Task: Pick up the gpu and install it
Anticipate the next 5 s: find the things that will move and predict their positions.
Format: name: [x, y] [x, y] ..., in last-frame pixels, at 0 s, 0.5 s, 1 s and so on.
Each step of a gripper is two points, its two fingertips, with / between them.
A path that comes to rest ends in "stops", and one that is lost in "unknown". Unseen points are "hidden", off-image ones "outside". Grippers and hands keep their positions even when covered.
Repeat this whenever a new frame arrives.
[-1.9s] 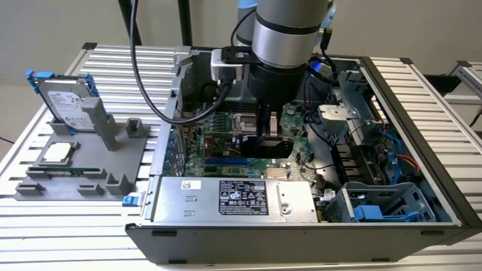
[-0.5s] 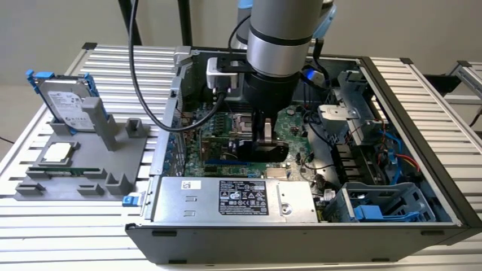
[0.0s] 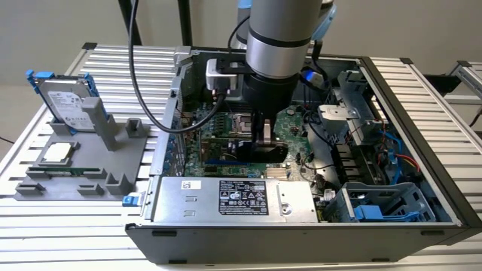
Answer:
graphics card with black cooler: [246, 150] [246, 150] [246, 150] [244, 151] [242, 152] [240, 151] [238, 150] [236, 149] [233, 148] [230, 147] [226, 147]
black parallel gripper: [264, 152]/[263, 145] [264, 152]/[263, 145] [264, 152]/[263, 145] [262, 153]/[261, 146] [260, 154]/[259, 147] [258, 153]/[257, 147] [256, 152]/[255, 145] [253, 150]/[253, 144] [250, 150]/[250, 143] [246, 149]/[246, 142] [242, 149]/[242, 142]

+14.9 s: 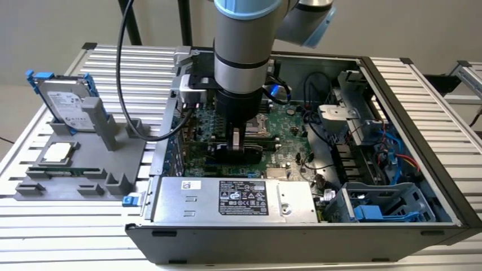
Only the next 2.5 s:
black parallel gripper: [236, 156]/[236, 149] [236, 159]/[236, 147] [236, 159]/[236, 142] [236, 151]/[236, 133] [236, 145]/[236, 127] [236, 143]/[236, 125]

